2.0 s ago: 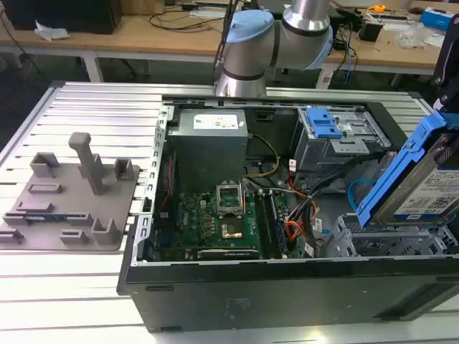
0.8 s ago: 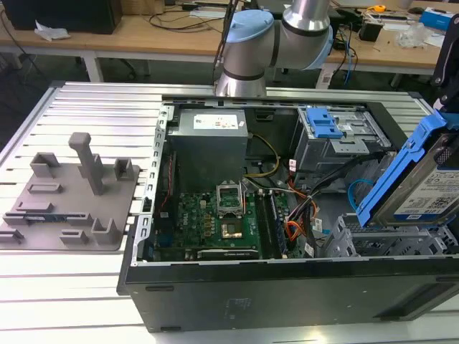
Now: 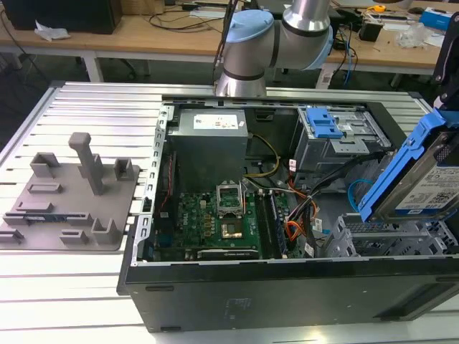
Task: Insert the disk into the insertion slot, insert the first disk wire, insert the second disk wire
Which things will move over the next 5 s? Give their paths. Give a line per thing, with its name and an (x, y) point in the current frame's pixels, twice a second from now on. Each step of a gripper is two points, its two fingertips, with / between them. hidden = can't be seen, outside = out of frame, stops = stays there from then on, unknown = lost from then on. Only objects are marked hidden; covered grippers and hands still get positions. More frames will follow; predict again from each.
hard disk in blue caddy: (434, 171) (433, 170) (432, 169) (431, 169) (430, 168) (428, 168) (425, 171) (423, 172) stops
gripper: (430, 136)/(445, 156) (428, 134)/(442, 154) (427, 134)/(442, 154) (427, 134)/(442, 154) (425, 134)/(439, 154) (423, 135)/(437, 155) (419, 138)/(433, 158) (417, 140)/(431, 160) (416, 141)/(430, 161) stops

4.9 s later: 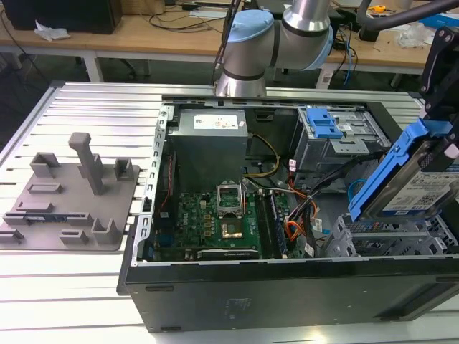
hard disk in blue caddy: (421, 175) (421, 176) (420, 177) (420, 178) (419, 179) (418, 181) (417, 182) (415, 185) (413, 187) (412, 190) (408, 194)
gripper: (415, 143)/(428, 163) (415, 144)/(428, 164) (414, 146)/(427, 165) (414, 147)/(426, 167) (413, 148)/(425, 168) (412, 150)/(424, 170) (410, 152)/(423, 172) (410, 154)/(422, 173) (409, 156)/(421, 175) (406, 160)/(418, 180) (403, 165)/(414, 185)

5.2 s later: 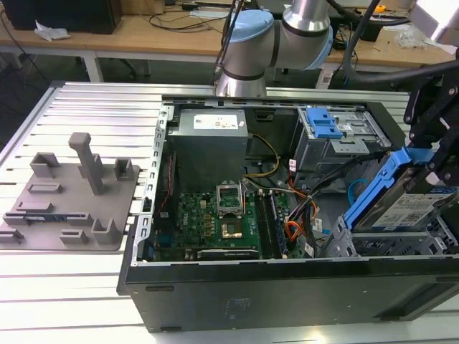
hard disk in blue caddy: (406, 196) (401, 201) (394, 210) (383, 225) (373, 239) stops
gripper: (401, 167)/(412, 187) (396, 173)/(407, 193) (388, 178)/(398, 199) (386, 172)/(403, 205) (385, 169)/(404, 206) (385, 169)/(404, 206) (385, 169)/(404, 206) (385, 168)/(404, 205) (388, 172)/(408, 208) (389, 173)/(407, 209) (390, 176)/(405, 211)

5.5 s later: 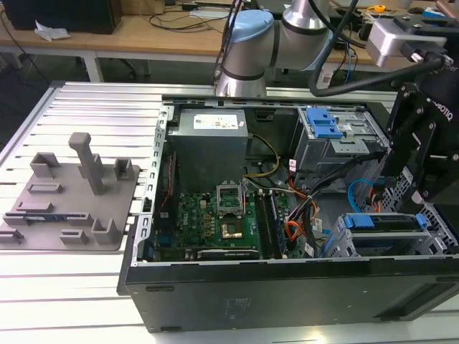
gripper: (387, 173)/(403, 206) (393, 182)/(413, 213) (403, 194)/(430, 225) (413, 199)/(442, 230) (413, 197)/(442, 225) (403, 180)/(429, 203) (396, 164)/(419, 183) (400, 157)/(422, 175) (397, 161)/(417, 177) (390, 165)/(409, 182) (384, 163)/(400, 179)

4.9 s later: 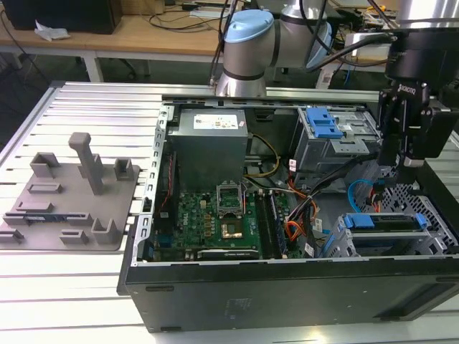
gripper: (385, 164)/(402, 180) (384, 164)/(401, 180) (383, 166)/(400, 181) (386, 168)/(401, 180) (383, 169)/(398, 179) (383, 173)/(393, 179) (383, 174)/(392, 181) (381, 173)/(390, 179) (382, 174)/(391, 180) stops

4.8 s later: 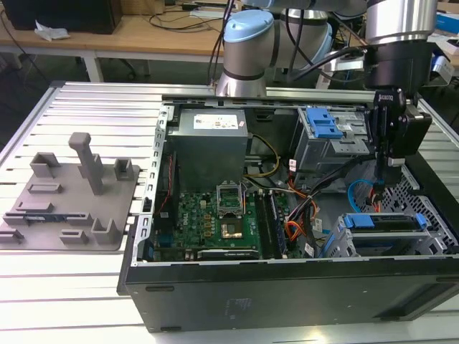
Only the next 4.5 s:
gripper: (383, 176)/(389, 180) (383, 177)/(389, 181) (384, 179)/(386, 180) (387, 179)/(389, 181) (390, 185)/(392, 186) (385, 179)/(387, 181) (388, 177)/(390, 179) (384, 176)/(386, 178) (386, 178)/(388, 181) (394, 193)/(396, 196)

